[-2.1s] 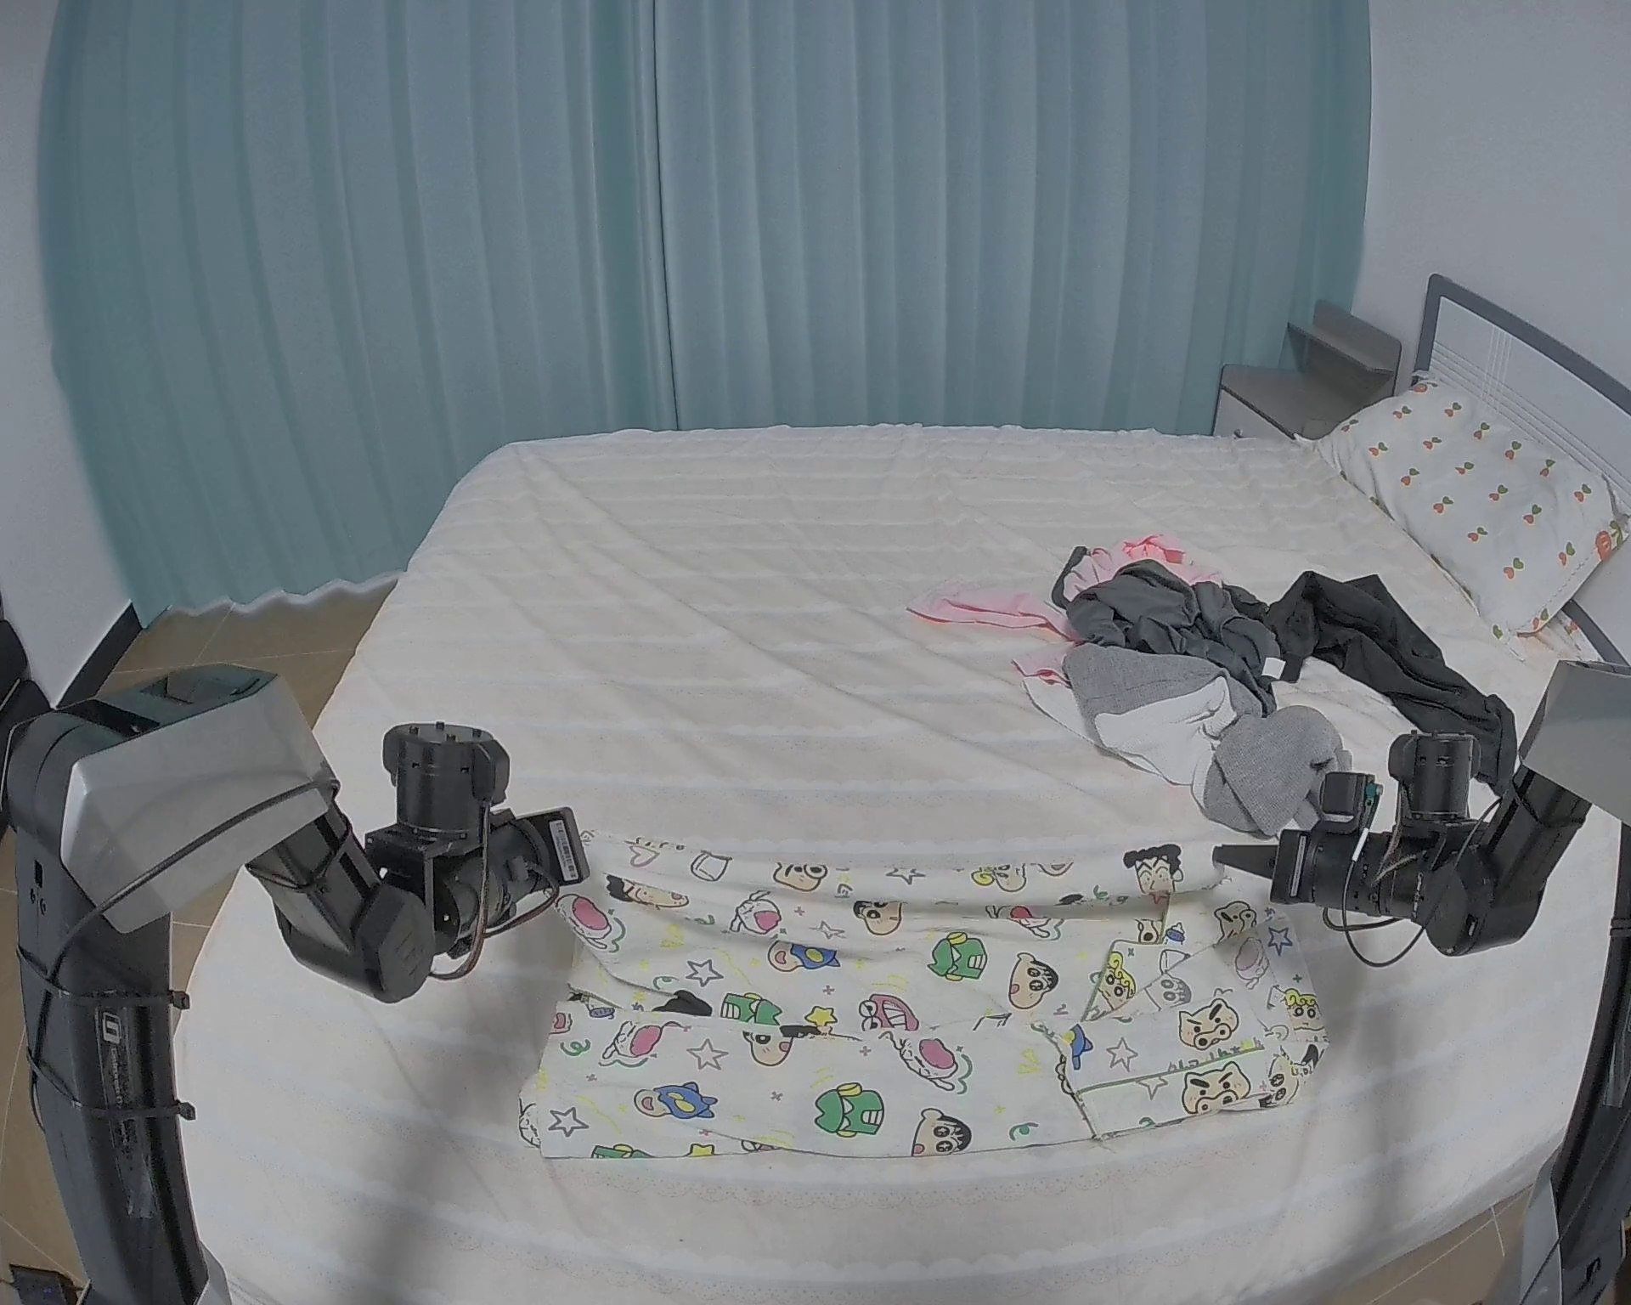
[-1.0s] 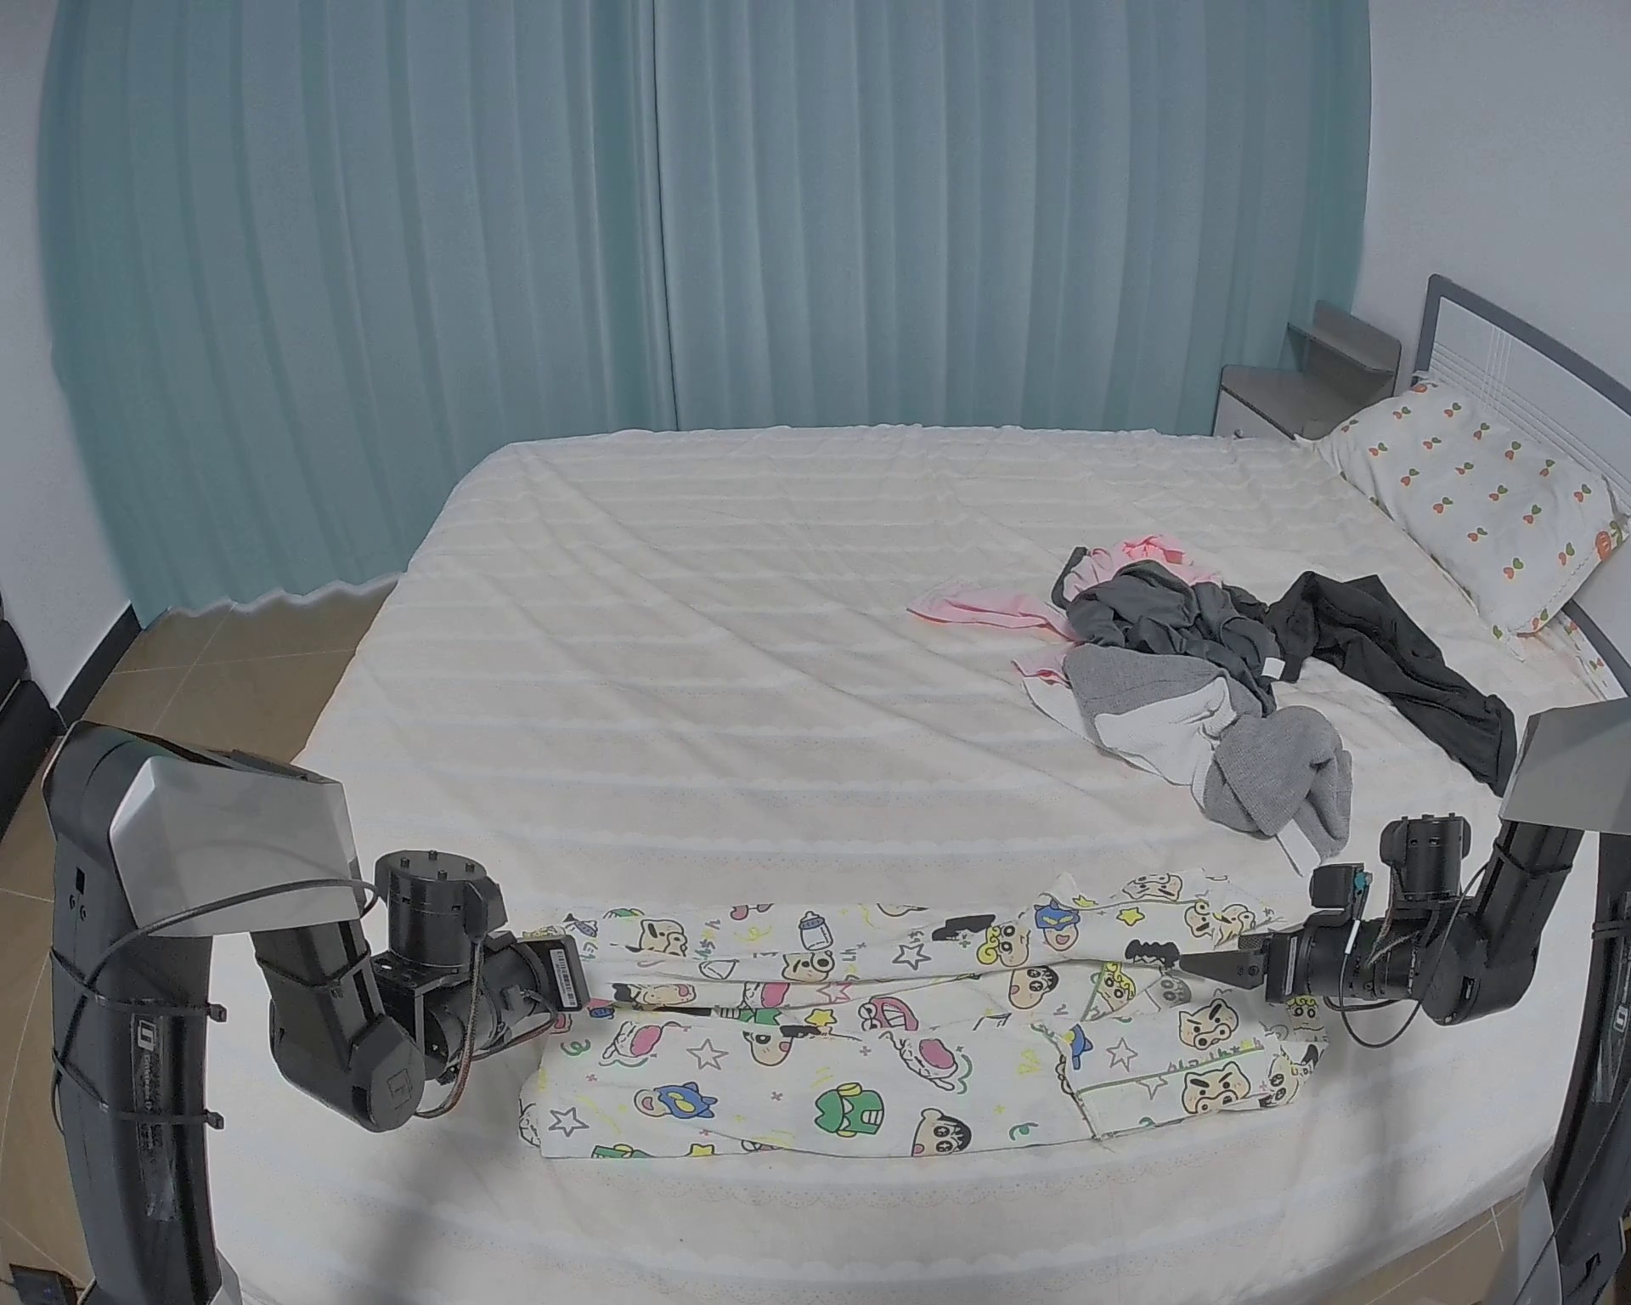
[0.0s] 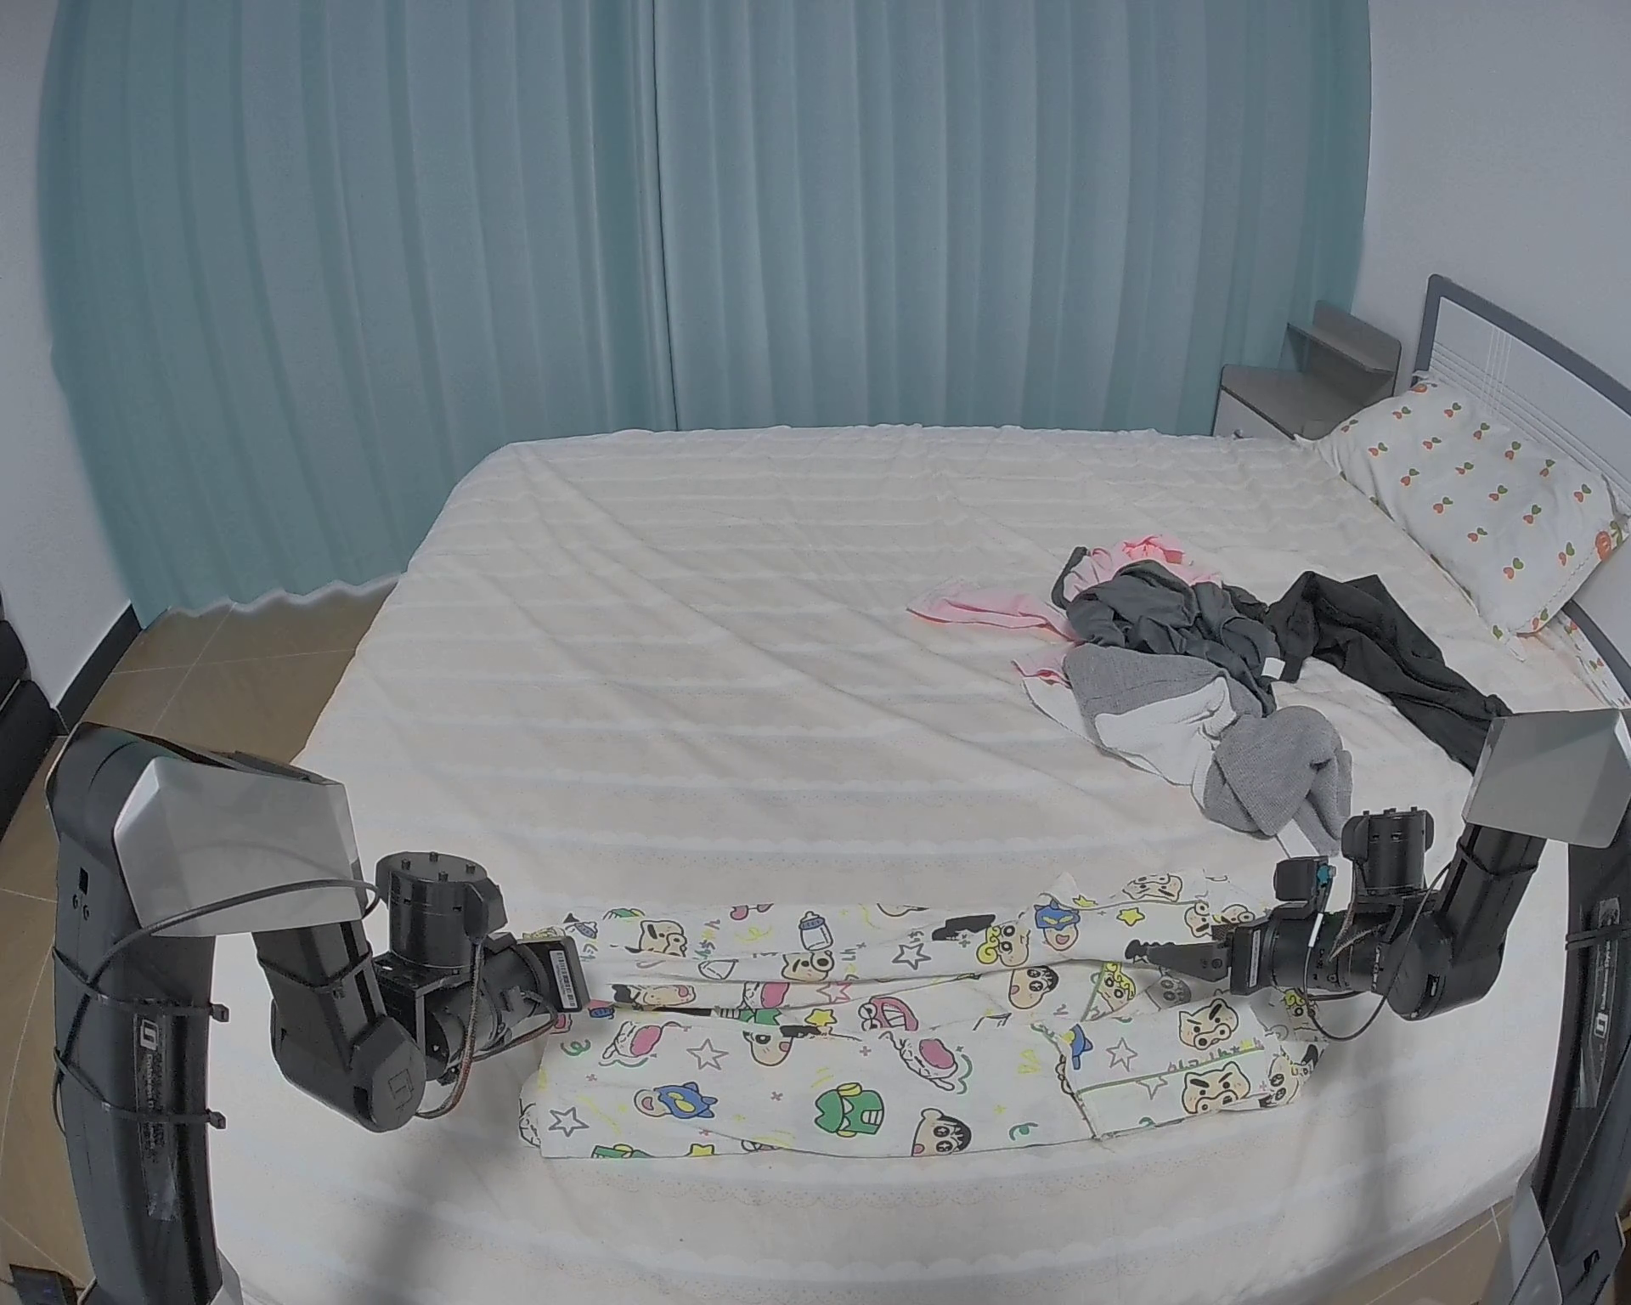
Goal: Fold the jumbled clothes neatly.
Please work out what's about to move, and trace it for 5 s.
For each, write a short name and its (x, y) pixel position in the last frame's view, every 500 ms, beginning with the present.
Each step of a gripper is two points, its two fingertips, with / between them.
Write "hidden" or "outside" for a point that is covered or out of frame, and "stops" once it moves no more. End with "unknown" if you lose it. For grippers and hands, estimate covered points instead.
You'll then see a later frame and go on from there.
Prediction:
white cartoon-print pajama top: (925, 1025) (925, 1025) (925, 1023) (925, 1009) (921, 984) (918, 965) (921, 975) (925, 998) (925, 1022) stops
robot's left gripper: (557, 947)/(562, 947) (558, 947)/(563, 947) (558, 950)/(562, 949) (565, 893)/(569, 893) (563, 785)/(568, 784) (561, 739)/(565, 738) (559, 788)/(563, 787) (545, 854)/(550, 853) (548, 933)/(553, 933) (552, 984)/(588, 984) (487, 972)/(583, 942)
robot's right gripper: (1148, 952)/(1209, 932) (1114, 951)/(1178, 930) (1145, 914)/(1148, 913) (1176, 880)/(1178, 880) (1183, 843)/(1185, 843) (1185, 817)/(1187, 817) (1183, 824)/(1185, 825) (1196, 873)/(1198, 873) (1200, 959)/(1203, 958) (1183, 1007)/(1214, 1001) (1224, 969)/(1279, 963)

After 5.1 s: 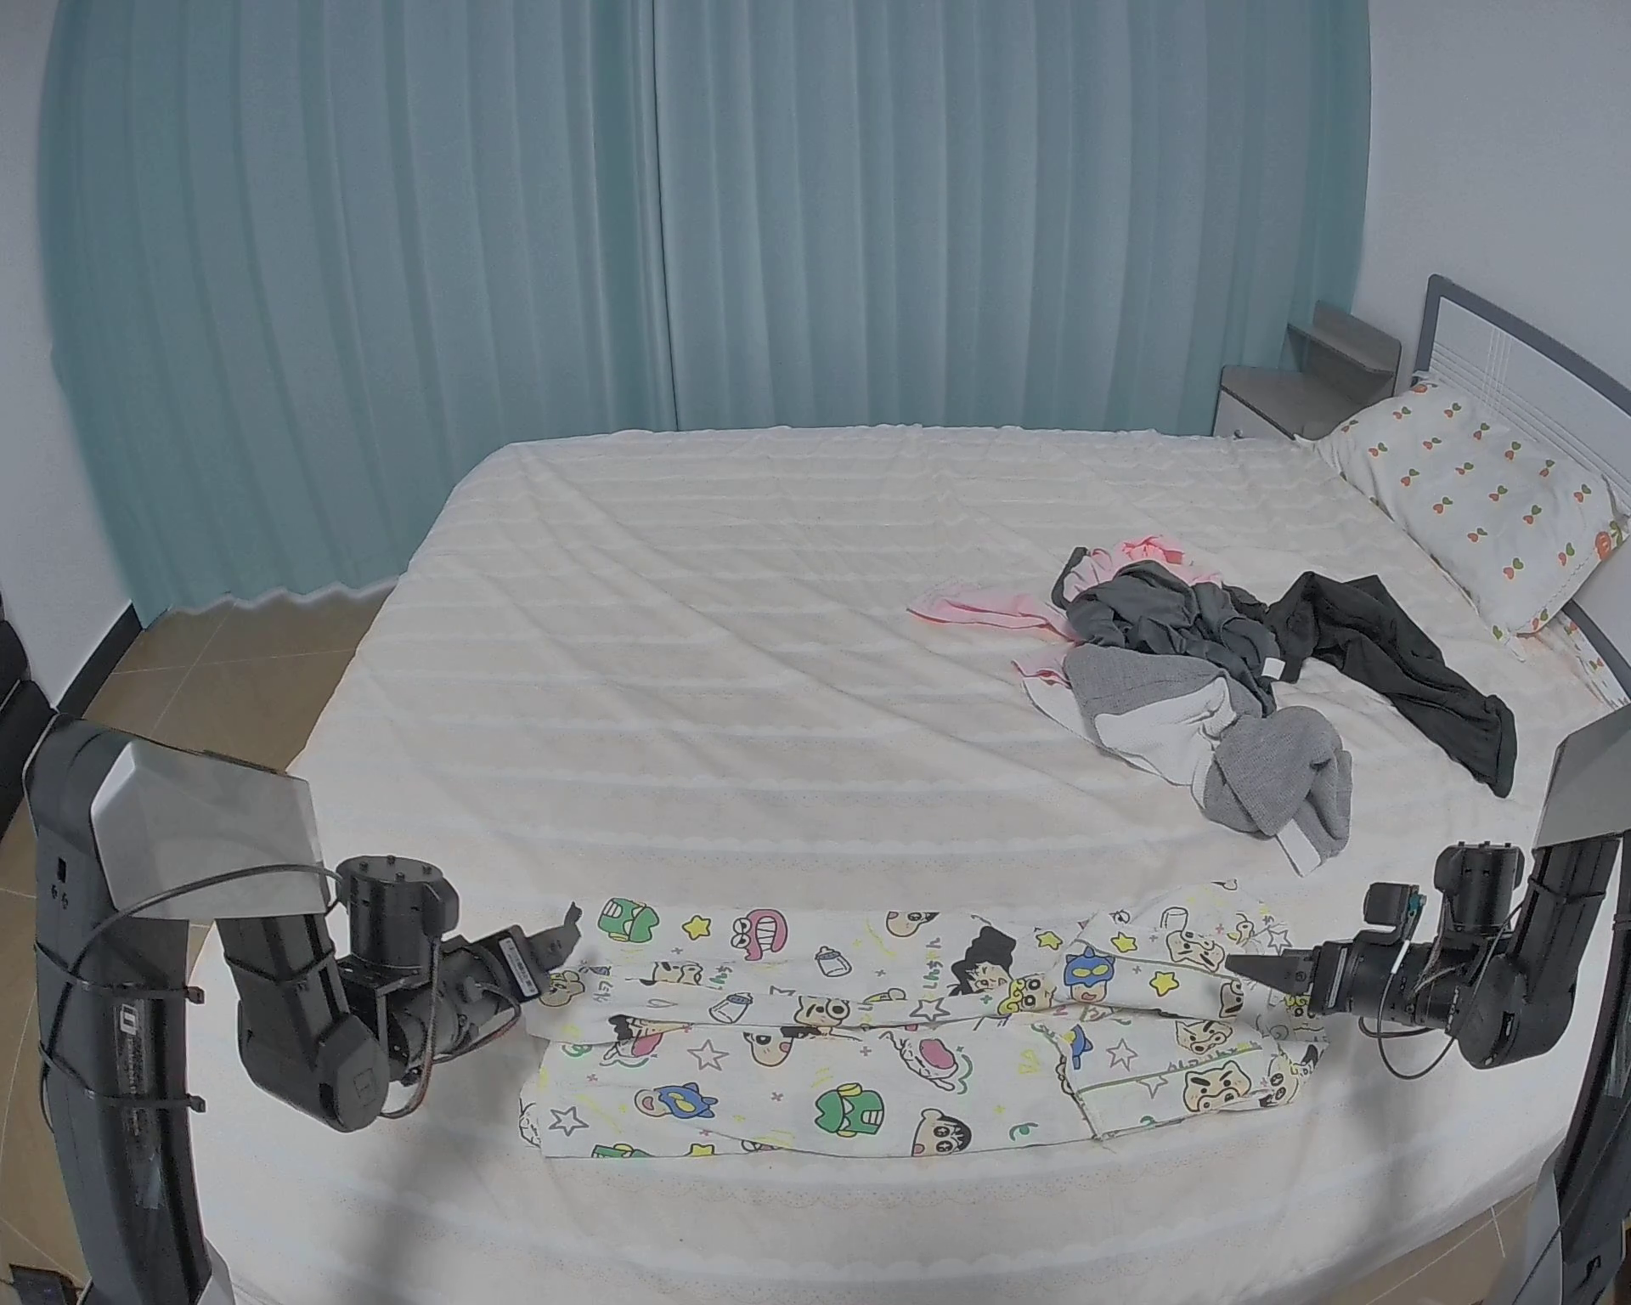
robot's left gripper: (474, 969)/(562, 927) (477, 967)/(515, 877) (487, 1009)/(528, 921) (487, 1012)/(530, 926) (487, 1014)/(531, 928) (487, 1014)/(531, 929) (488, 1015)/(533, 931) (487, 1017)/(533, 933) (487, 1017)/(534, 934) (487, 1020)/(534, 937) (474, 962)/(537, 898)
robot's right gripper: (1233, 949)/(1286, 949) (1179, 926)/(1242, 952) (1187, 947)/(1251, 976) (1209, 967)/(1214, 969) (1205, 921)/(1207, 922) (1200, 908)/(1203, 909) (1193, 917)/(1199, 919) (1166, 867)/(1233, 895) (1094, 907)/(1165, 933) (1102, 904)/(1166, 941) (1126, 875)/(1173, 938)

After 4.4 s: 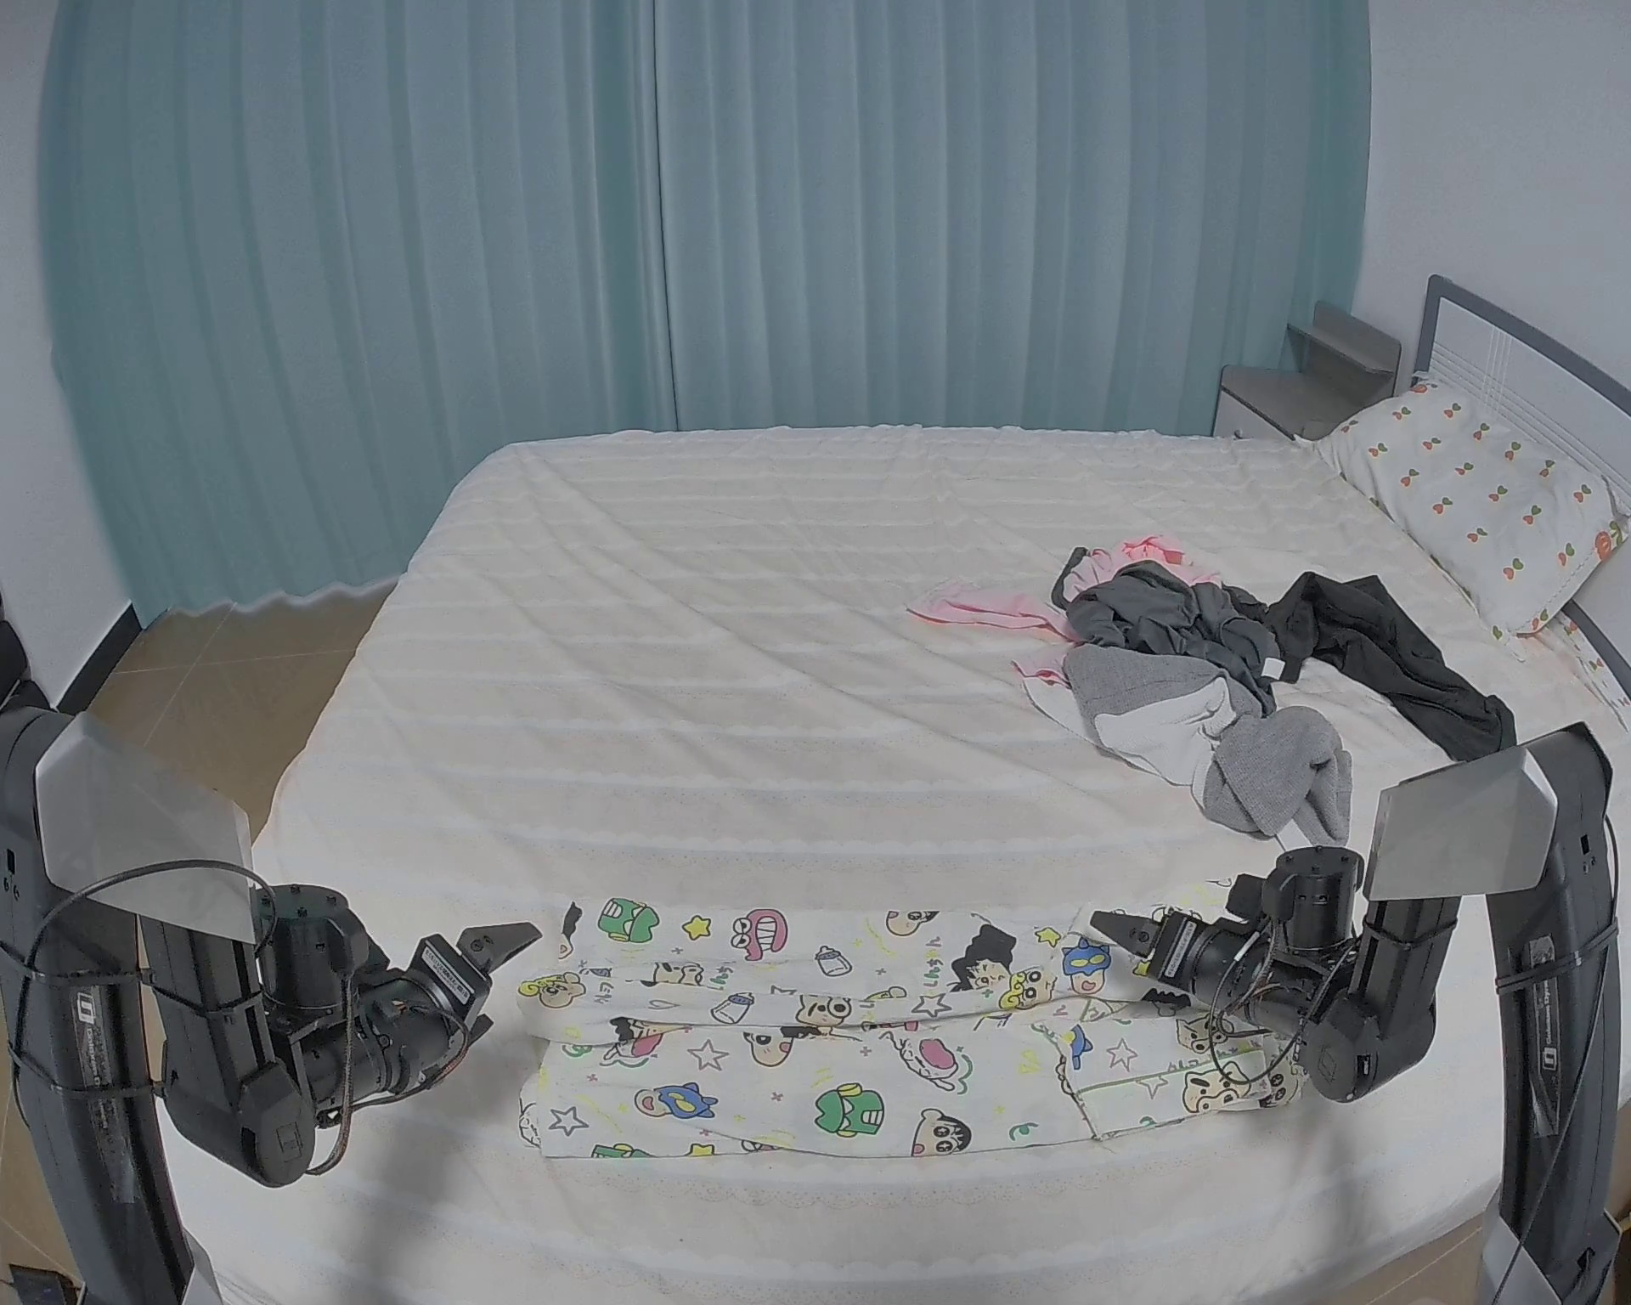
white cartoon-print pajama top: (925, 1022) (925, 1022) (925, 1022) (925, 1022) (925, 1022) (925, 1022) (923, 1022) (910, 1009) (894, 997) (894, 997) (905, 1007)
robot's left gripper: (487, 1019)/(534, 936) (476, 991)/(533, 920) (489, 993)/(572, 950) (539, 974)/(635, 949) (524, 996)/(620, 972) (560, 973)/(565, 972) (562, 910)/(566, 909) (566, 818)/(569, 816) (570, 766)/(574, 765) (571, 776)/(575, 775) (544, 846)/(548, 845)
robot's right gripper: (1099, 914)/(1168, 944) (1127, 872)/(1174, 935) (1123, 889)/(1172, 951) (1120, 908)/(1174, 965) (1117, 913)/(1172, 969) (1114, 923)/(1171, 975) (1113, 926)/(1170, 978) (1105, 937)/(1165, 984) stops

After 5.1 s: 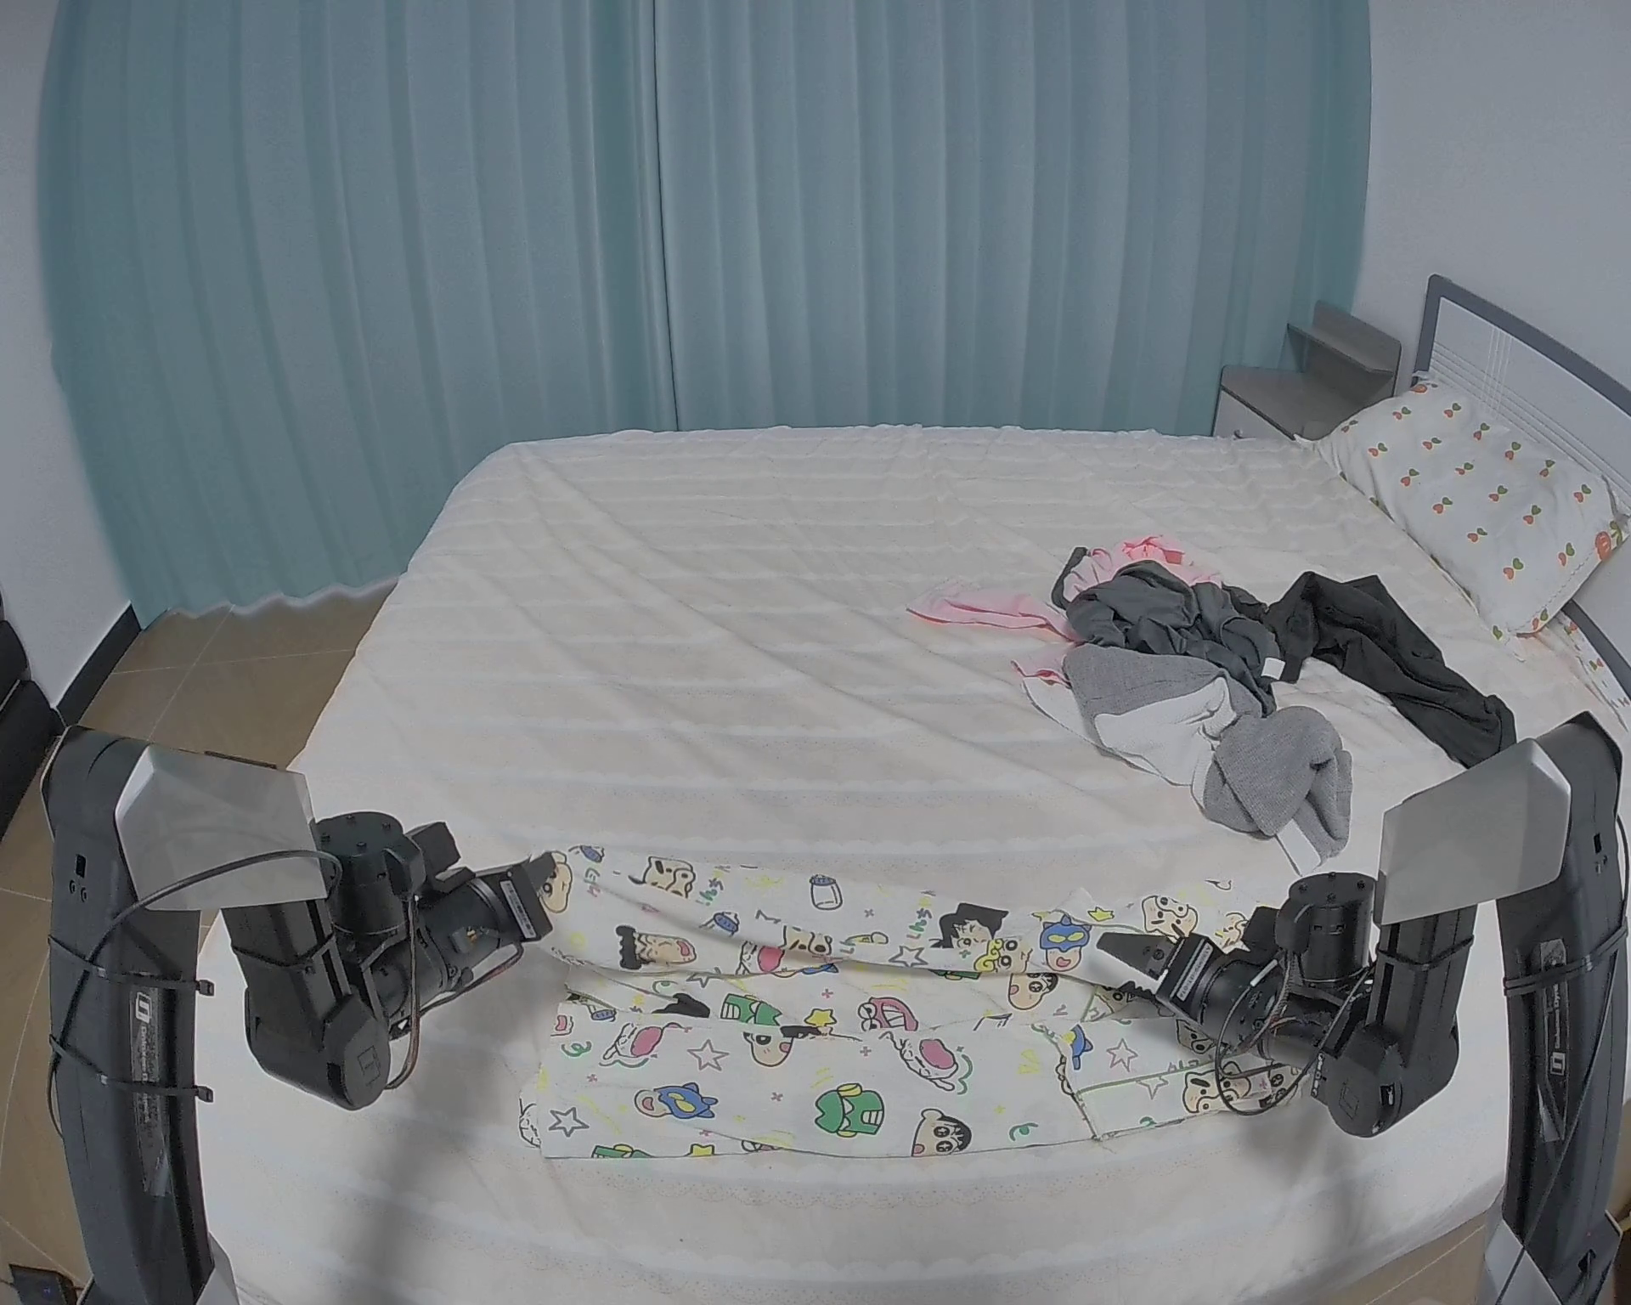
white cartoon-print pajama top: (907, 1009) (914, 1016) (920, 1022) (925, 1027) (925, 1027) (925, 1027) (925, 1027) (921, 1028) (882, 1027) (780, 1010) (678, 994)
robot's left gripper: (541, 874)/(545, 874) (530, 963)/(534, 963) (528, 1004)/(541, 1007) (474, 1009)/(558, 998) (504, 1030)/(597, 1009) (528, 1006)/(629, 998) (585, 1028)/(609, 1027) (575, 1005)/(581, 1004) (518, 977)/(523, 976) (435, 947)/(440, 945) (282, 888)/(286, 885)
robot's right gripper: (1107, 937)/(1165, 986) (1110, 927)/(1168, 977) (1109, 931)/(1167, 981) (1107, 934)/(1166, 983) (1105, 938)/(1164, 986) (1104, 940)/(1164, 988) (1105, 940)/(1164, 987) (1127, 891)/(1179, 948) (1169, 841)/(1210, 908) (1183, 828)/(1222, 897) (1182, 837)/(1220, 905)

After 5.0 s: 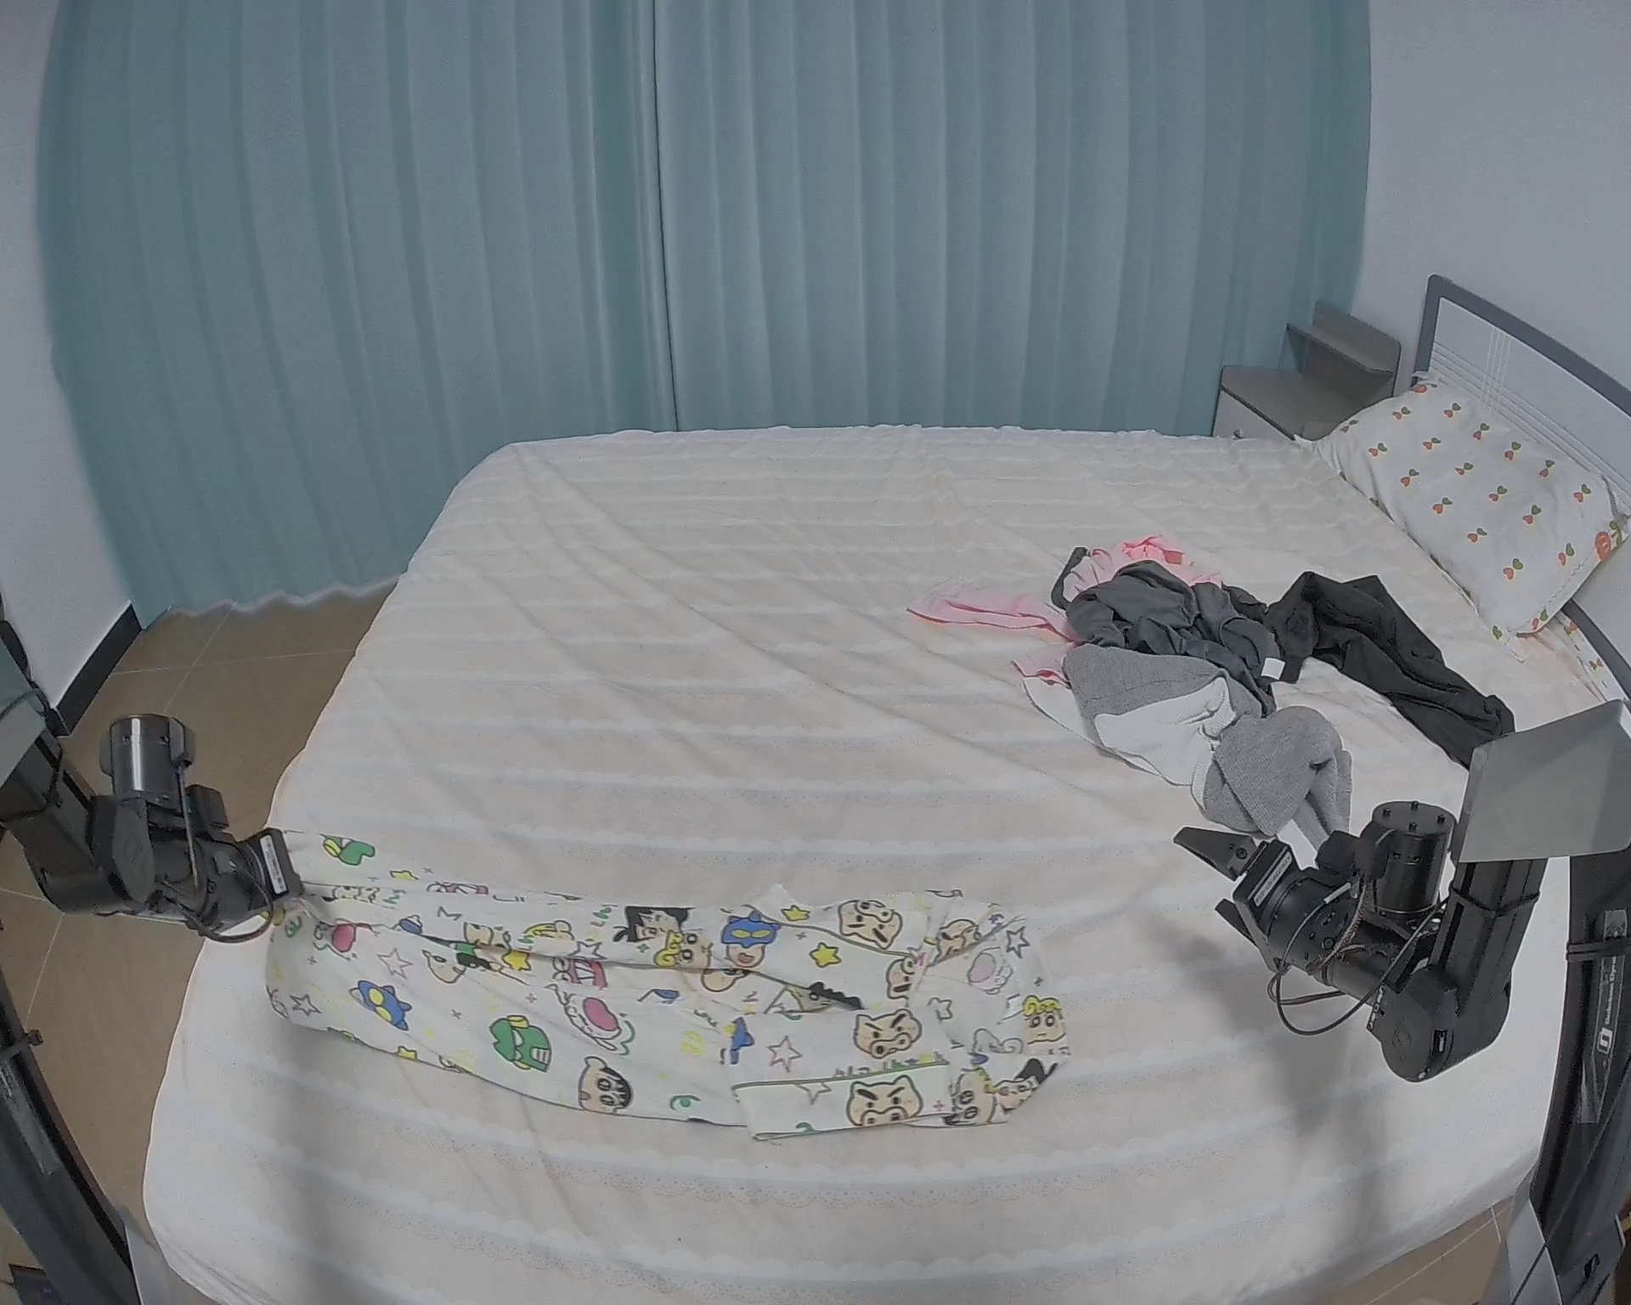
white cartoon-print pajama top: (678, 994) (657, 998) (702, 999) (763, 999) (782, 1019) (782, 1016) (777, 984) (826, 984) (925, 984) (937, 990) (948, 997)
robot's left gripper: (282, 888)/(286, 885) (335, 856)/(340, 854) (602, 854)/(610, 853) (813, 846)/(821, 844) (787, 870)/(930, 824) (644, 928)/(774, 855) (600, 942)/(684, 841) (554, 942)/(612, 838) (578, 970)/(633, 872) (588, 986)/(637, 897) (592, 1010)/(642, 924)
robot's right gripper: (1182, 837)/(1220, 905) (1179, 843)/(1218, 911) (1174, 848)/(1214, 915) (1170, 852)/(1210, 919) (1164, 859)/(1206, 925) (1143, 876)/(1189, 938) (1120, 897)/(1172, 956) (1065, 902)/(1129, 954) (983, 898)/(1062, 945) (941, 901)/(1045, 901) (942, 941)/(1014, 933)

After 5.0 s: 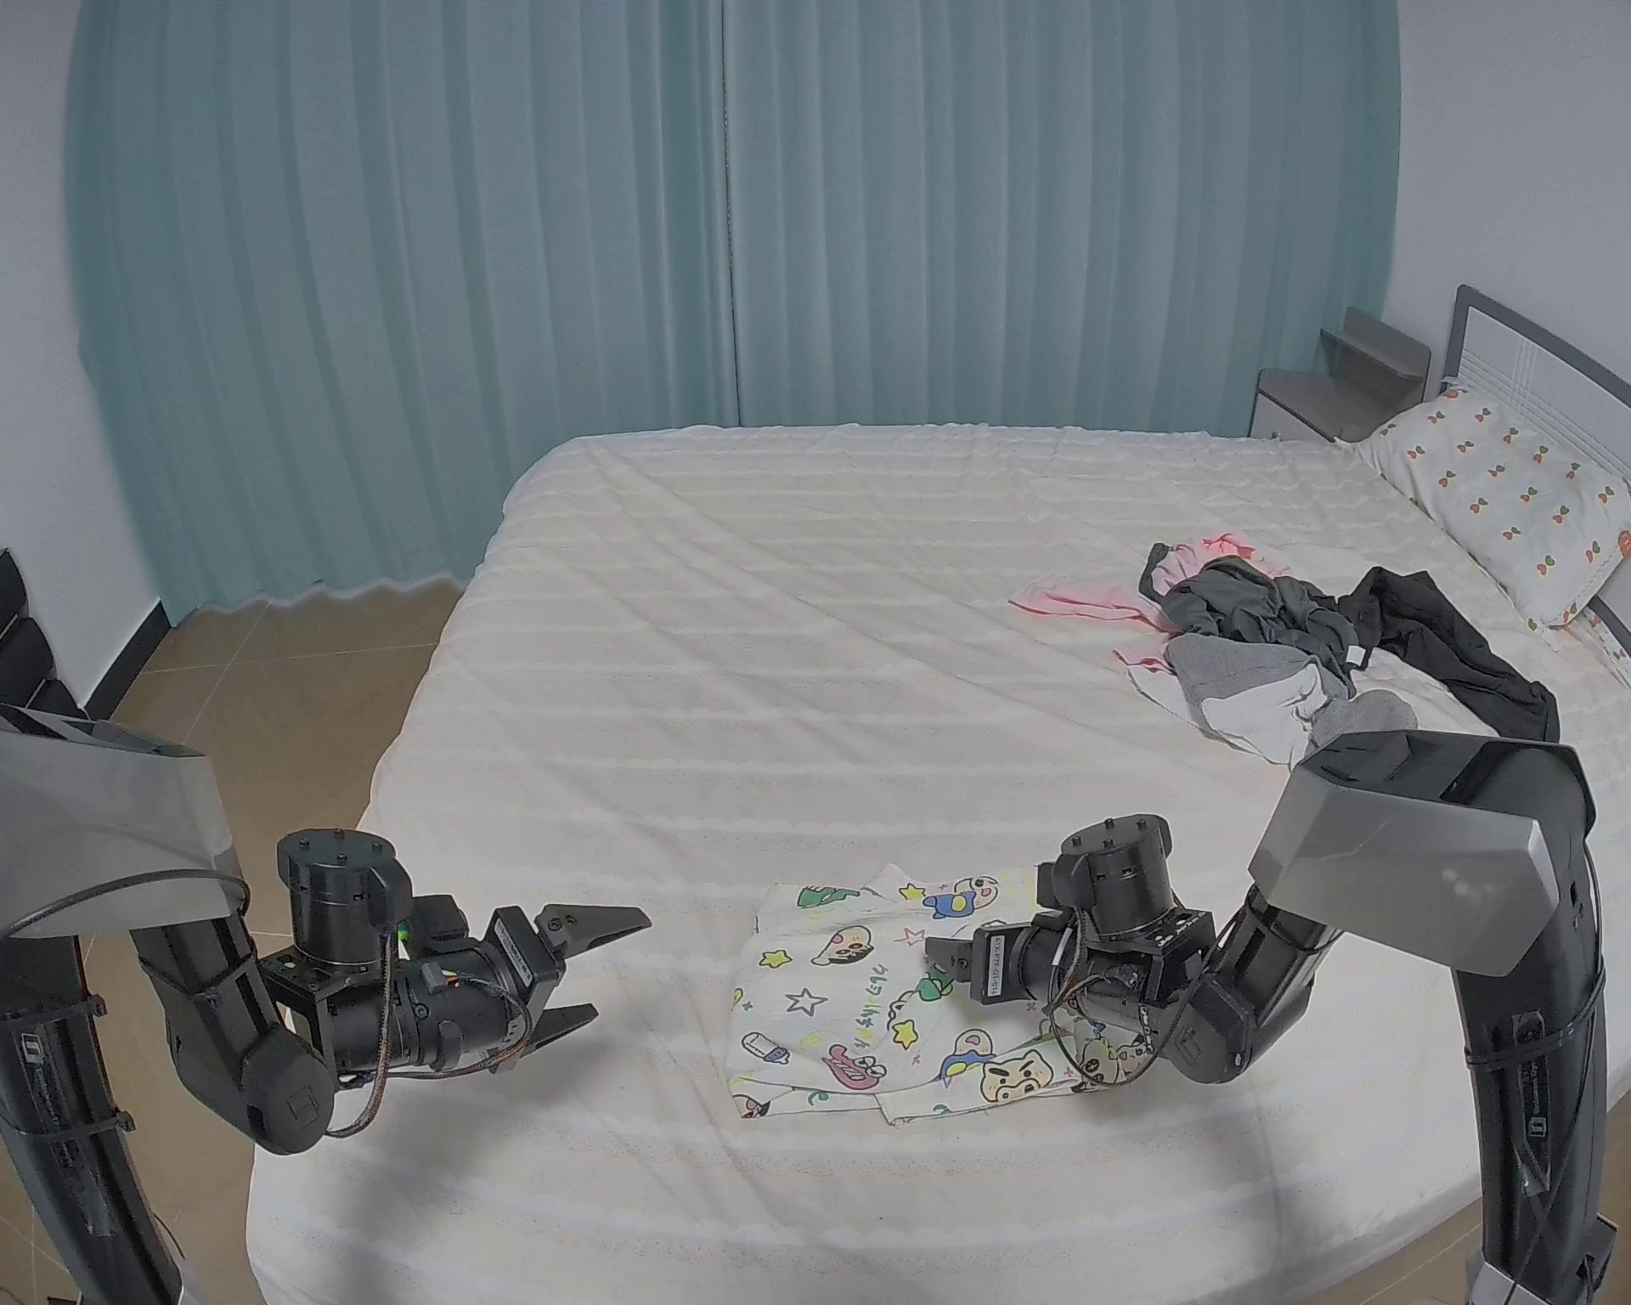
robot's right gripper: (942, 941)/(1014, 933) (993, 939)/(997, 938) (1039, 974)/(1042, 973) (1089, 1062)/(1092, 1062) (1059, 1031)/(1155, 1012) (1033, 935)/(1118, 950) (1015, 916)/(1093, 933) (1062, 920)/(1065, 921) (1113, 888)/(1116, 889) (1121, 877)/(1127, 879) (1077, 903)/(1150, 933)

